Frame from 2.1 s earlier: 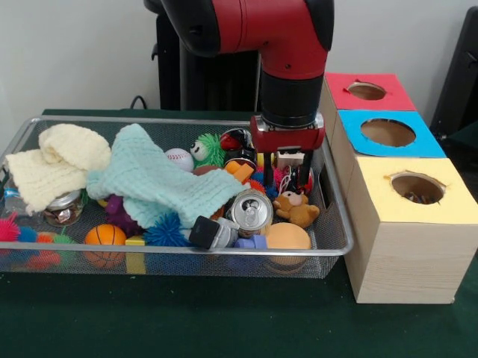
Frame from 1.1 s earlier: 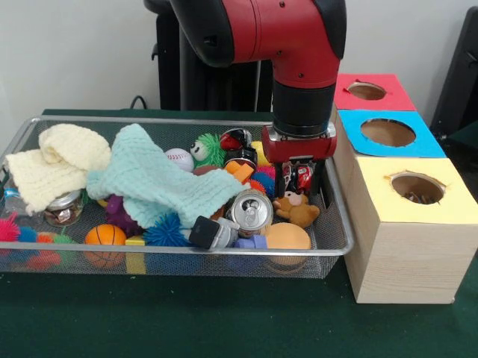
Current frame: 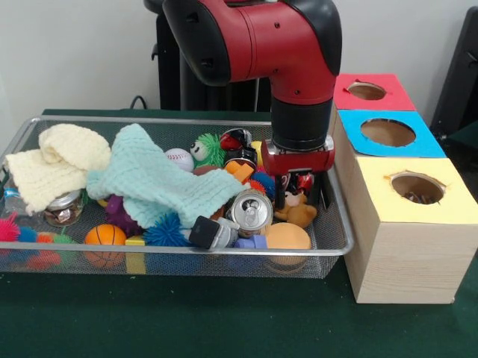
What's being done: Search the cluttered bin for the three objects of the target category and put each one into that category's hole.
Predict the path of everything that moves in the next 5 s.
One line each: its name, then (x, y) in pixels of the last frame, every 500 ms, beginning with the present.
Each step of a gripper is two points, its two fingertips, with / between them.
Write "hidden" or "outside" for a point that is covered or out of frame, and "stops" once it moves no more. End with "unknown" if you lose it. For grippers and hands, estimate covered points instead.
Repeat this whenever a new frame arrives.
small brown plush monkey: (296, 209) (297, 210) (297, 213) (297, 208) (292, 197) (284, 174) (286, 139) (303, 100) (333, 76) (346, 66) (351, 61)
gripper: (304, 208)/(280, 210) (303, 220)/(278, 223) (292, 225)/(290, 225) (292, 225)/(290, 225) (290, 207)/(288, 208) (276, 190)/(274, 190) (280, 154)/(279, 154) (298, 108)/(296, 108) (328, 86)/(326, 86) (347, 74)/(346, 74) (347, 71)/(345, 71)

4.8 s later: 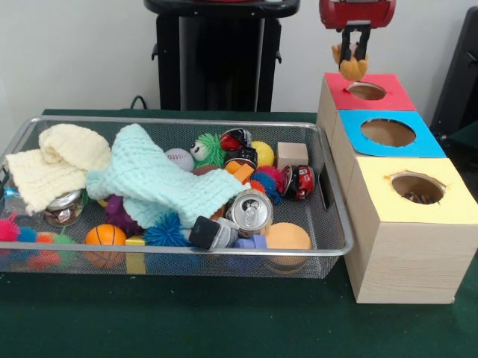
small brown plush monkey: (351, 61) (355, 58) (360, 54) (360, 61) (359, 76) (359, 77) (360, 78) (364, 78) (364, 79) (364, 79) hidden
gripper: (347, 71)/(345, 71) (350, 68)/(348, 68) (357, 61)/(355, 61) (354, 73)/(352, 73) (353, 86)/(352, 86) (354, 85)/(352, 85) (354, 86)/(353, 86) (367, 89)/(344, 86) (368, 90)/(345, 87) (373, 79)/(349, 76) (377, 70)/(352, 67)

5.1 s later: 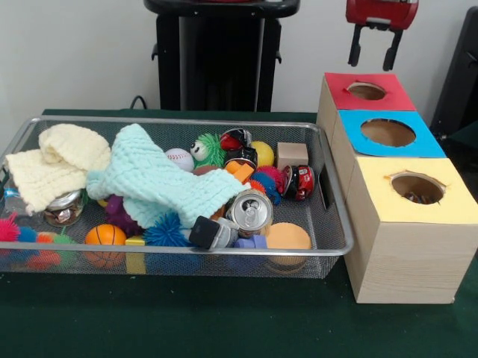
gripper: (376, 70)/(351, 67) (371, 72)/(345, 69) (337, 90)/(312, 86) (287, 101)/(261, 97) (244, 109)/(219, 105) (201, 102)/(175, 99) (146, 115)/(118, 114) (113, 146)/(84, 145) (66, 163)/(36, 163) (36, 181)/(7, 180) (51, 191)/(23, 191)

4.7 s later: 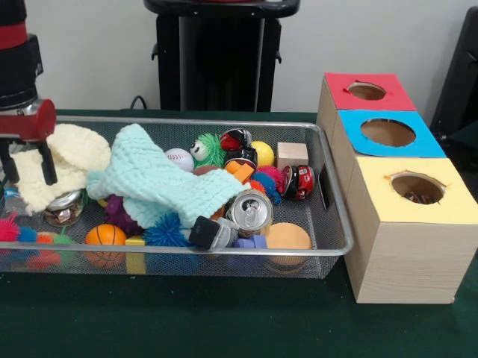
crushed silver and gold can: (63, 207) (63, 207) (63, 207) (63, 207) (62, 207) (63, 207) (63, 207) (69, 205) (69, 206) (70, 206) (73, 208)
crushed clear bottle with blue label: (26, 204) (26, 204) (25, 204) (25, 204) (25, 204) (25, 203) (25, 203) (29, 207) (30, 210) stops
gripper: (40, 185)/(12, 184) (54, 194)/(27, 194) (50, 194)/(24, 194) (50, 195)/(24, 195) (48, 195)/(22, 195) (27, 188)/(1, 187) (26, 184)/(0, 183) (30, 193)/(5, 193) (28, 203)/(2, 202) (27, 204)/(1, 203) (29, 209)/(27, 209)

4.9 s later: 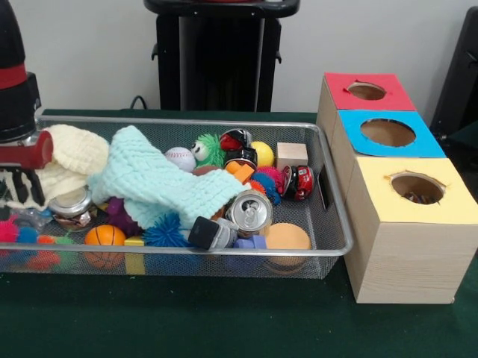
pale yellow cloth: (55, 166) (55, 166) (57, 164) (65, 161) (72, 156) (104, 145) (157, 125) (189, 127) (187, 149) stops
light blue cloth: (160, 183) (160, 183) (161, 183) (162, 182) (163, 181) (170, 179) (177, 182) (181, 187) stops
crushed silver and gold can: (73, 208) (73, 209) (75, 211) (76, 218) stops
crushed clear bottle with blue label: (33, 211) (33, 211) (34, 210) (38, 208) (40, 209) stops
gripper: (30, 209)/(27, 209) (28, 209)/(26, 209) (27, 206)/(25, 206) (58, 180)/(58, 180) (108, 156)/(108, 156) (143, 126)/(143, 126) (184, 83)/(184, 83) (220, 66)/(192, 69) (210, 67)/(180, 69) (195, 82)/(166, 84) (166, 103)/(139, 105)

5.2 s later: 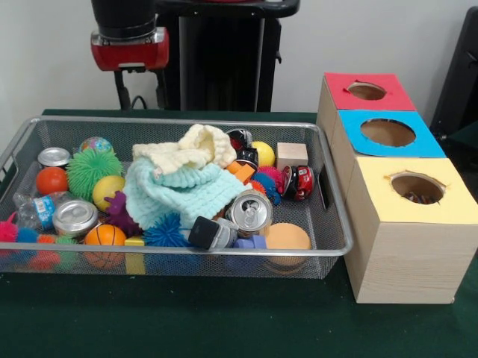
crushed silver and gold can: (75, 220) (75, 220) (75, 220) (75, 220) (75, 220) (74, 221) (70, 221) (66, 216) (75, 218) stops
crushed clear bottle with blue label: (43, 210) (43, 210) (43, 210) (43, 210) (43, 210) (42, 210) (40, 207) (38, 200) (42, 205) stops
gripper: (157, 108)/(130, 110) (133, 119)/(106, 121) (112, 135)/(85, 136) (84, 168)/(56, 169) (67, 193)/(39, 194) (68, 212)/(40, 213) (61, 216)/(34, 217) (31, 206)/(4, 205) (27, 186)/(0, 185) (44, 176)/(17, 175) (69, 186)/(44, 186)

